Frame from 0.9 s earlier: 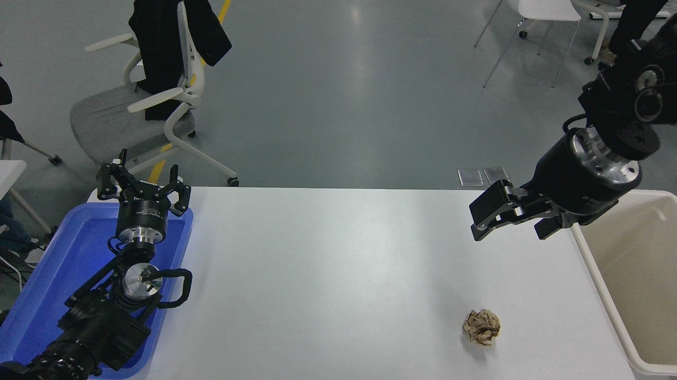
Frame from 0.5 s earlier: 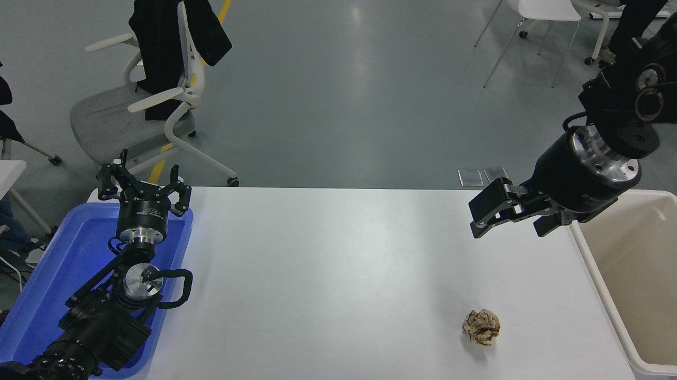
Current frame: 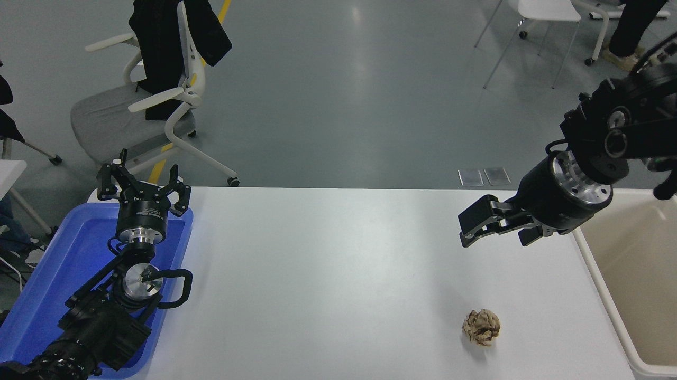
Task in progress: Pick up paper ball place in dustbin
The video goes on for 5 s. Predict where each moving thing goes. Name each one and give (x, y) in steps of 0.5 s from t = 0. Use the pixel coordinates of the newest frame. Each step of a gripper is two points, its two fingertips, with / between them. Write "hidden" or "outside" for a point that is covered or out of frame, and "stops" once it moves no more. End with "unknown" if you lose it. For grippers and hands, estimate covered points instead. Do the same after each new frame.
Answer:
crumpled brown paper ball: (481, 327) (481, 327) (481, 327) (481, 327) (481, 327) (485, 318) (515, 266) (551, 210) (607, 190) hidden hidden
robot's right gripper: (469, 239)/(523, 238) (456, 291)/(503, 289) (463, 314)/(504, 311) (469, 321)/(508, 318) (470, 326)/(505, 325) (481, 327)/(481, 327) (513, 281)/(513, 281) (564, 202)/(564, 202) (606, 186)/(606, 186) outside outside

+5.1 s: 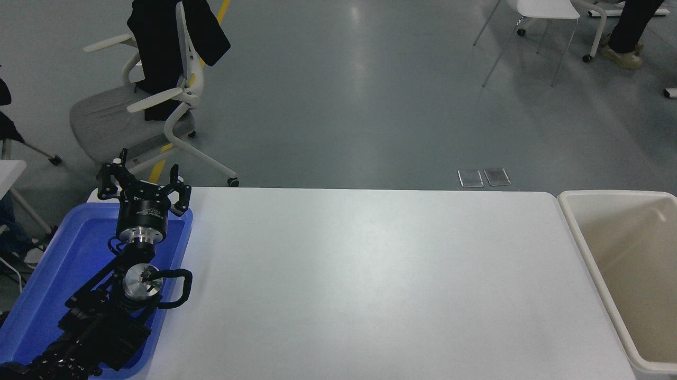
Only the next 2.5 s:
robot's right gripper: outside outside (651, 261)/outside (621, 228)/(660, 254) (526, 159)/(535, 194) (509, 105)/(484, 143)

